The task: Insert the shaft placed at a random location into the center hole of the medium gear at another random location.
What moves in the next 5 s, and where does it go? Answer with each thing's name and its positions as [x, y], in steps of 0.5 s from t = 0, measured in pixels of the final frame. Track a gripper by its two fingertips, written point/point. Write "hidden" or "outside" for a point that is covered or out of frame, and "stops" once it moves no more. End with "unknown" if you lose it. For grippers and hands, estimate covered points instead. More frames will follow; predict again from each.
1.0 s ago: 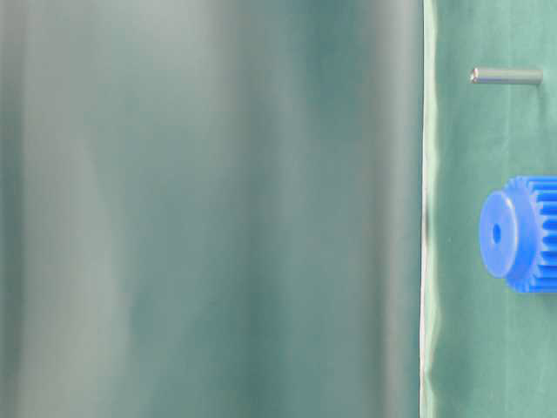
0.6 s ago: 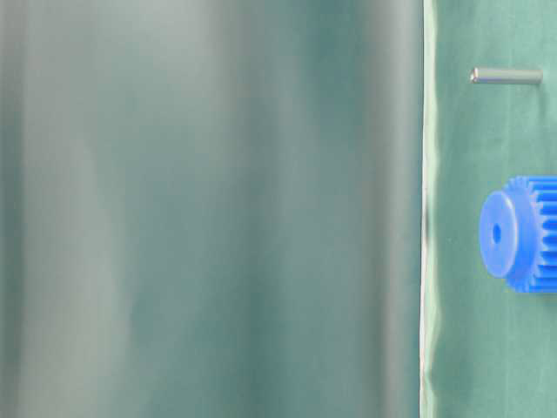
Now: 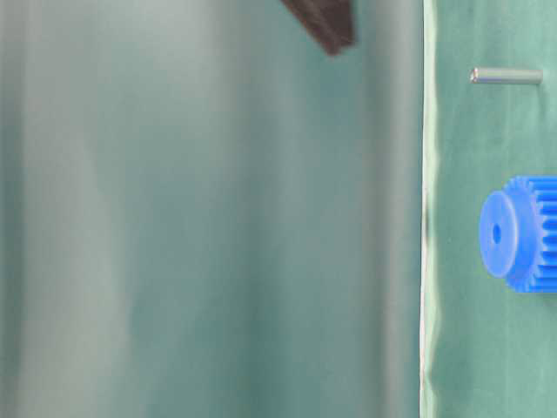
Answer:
silver metal shaft: [507, 76] [507, 76] [507, 76] [507, 76] [482, 75] [449, 73] [422, 83] [422, 149] [427, 229] [446, 231] [466, 233]
black robot gripper: [349, 44]/[335, 53] [454, 70]/[428, 70] [490, 83]/[462, 79] [485, 87]/[471, 86] [457, 87]/[449, 87] [423, 85]/[417, 85] [395, 94]/[390, 94] [393, 160]/[388, 159] [396, 241]/[391, 239] [416, 245]/[410, 243] [436, 249]/[429, 247]

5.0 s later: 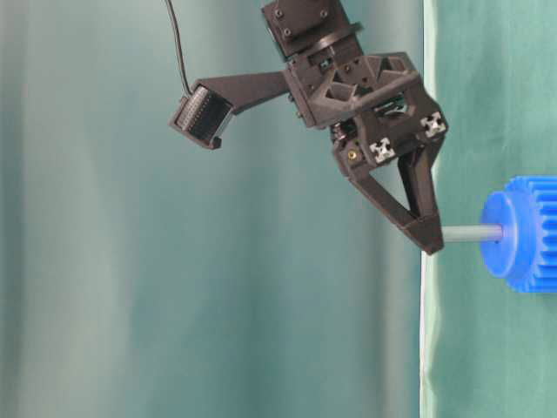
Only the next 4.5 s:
silver metal shaft: [466, 233] [418, 238] [443, 234] hidden hidden hidden [517, 231] stops
black robot gripper: [436, 249]/[429, 247] [388, 251]/[383, 250] [413, 249]/[407, 247] [453, 247]/[445, 244] [490, 245]/[481, 242] [490, 245]/[479, 242] [450, 252]/[425, 235] [398, 228]/[381, 214] [354, 157]/[343, 152] [326, 88]/[318, 91]

